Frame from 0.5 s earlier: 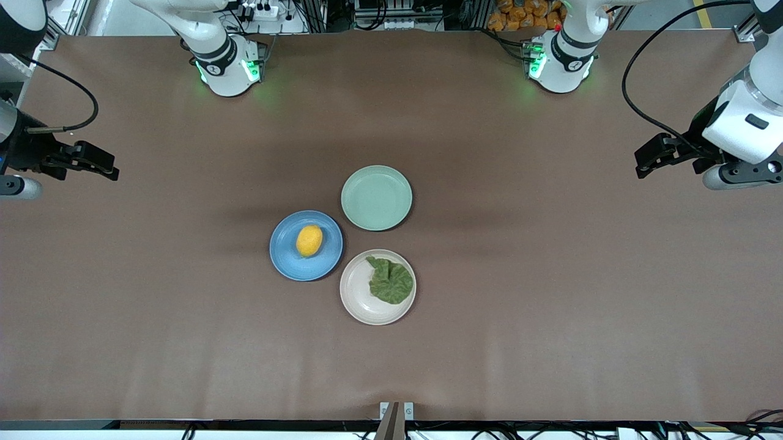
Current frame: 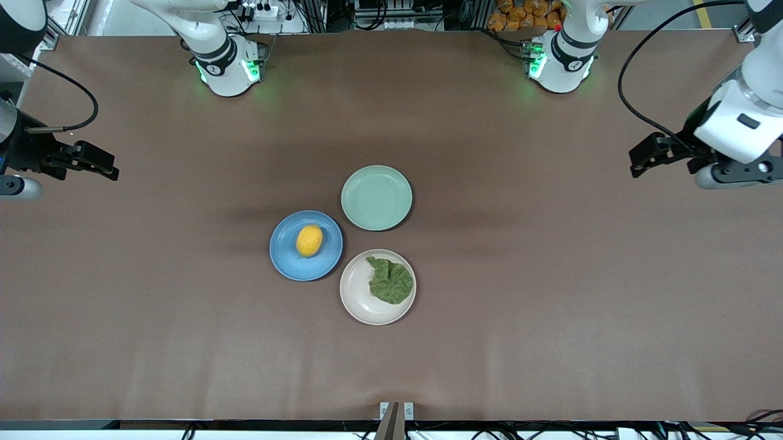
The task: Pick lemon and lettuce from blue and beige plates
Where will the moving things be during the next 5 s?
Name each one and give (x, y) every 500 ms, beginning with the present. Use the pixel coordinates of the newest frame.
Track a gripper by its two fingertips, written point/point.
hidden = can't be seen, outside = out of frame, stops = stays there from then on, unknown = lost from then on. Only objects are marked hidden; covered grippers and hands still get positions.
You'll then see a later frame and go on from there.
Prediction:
yellow lemon: (310, 241) (310, 241) (310, 241) (310, 241) (310, 241) (310, 241) (291, 243) (242, 244) (213, 244) (206, 243) (206, 244)
green lettuce leaf: (390, 281) (390, 281) (390, 281) (390, 281) (390, 281) (390, 281) (392, 282) (396, 284) (428, 284) (478, 282) (557, 278)
robot's left gripper: (632, 174)/(684, 170) (515, 217)/(562, 221) (414, 269)/(454, 277) (375, 271)/(408, 282) (374, 265)/(404, 277) (376, 265)/(406, 277) (381, 270)/(397, 276) (392, 274)/(392, 274) (404, 269)/(405, 269) (476, 260)/(476, 260) (565, 261)/(566, 261)
robot's right gripper: (68, 175)/(116, 176) (101, 201)/(145, 202) (222, 240)/(258, 247) (273, 241)/(305, 251) (288, 240)/(317, 249) (298, 239)/(322, 245) (291, 239)/(311, 245) (227, 243)/(249, 248) (189, 245)/(210, 245) (195, 244)/(216, 244) (185, 244)/(216, 243)

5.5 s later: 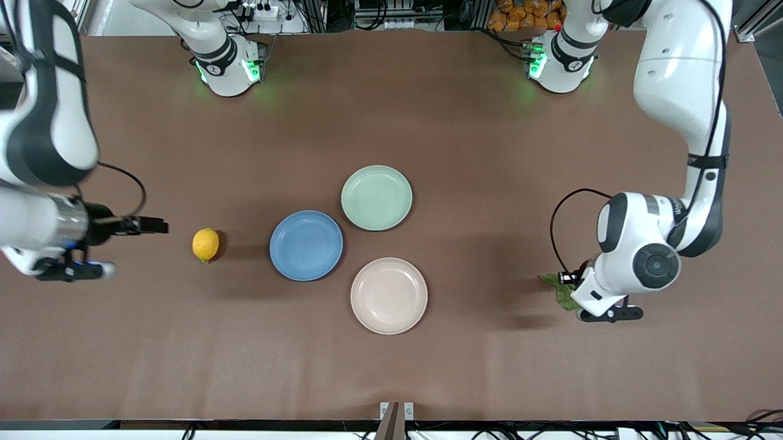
robot's left gripper: (569, 281)/(582, 280) (610, 249)/(657, 245) (666, 199)/(719, 191) (664, 174)/(718, 167) (661, 172)/(714, 165) (665, 172)/(718, 165) (667, 172)/(720, 165) (667, 172)/(719, 165) (666, 172)/(719, 165) (664, 172)/(717, 165) (661, 168)/(714, 164)
robot's right gripper: (127, 230)/(165, 228) (73, 180)/(118, 177) (67, 173)/(114, 171) (60, 176)/(109, 172) (69, 179)/(118, 177) (72, 184)/(122, 181) (79, 185)/(130, 181) stops

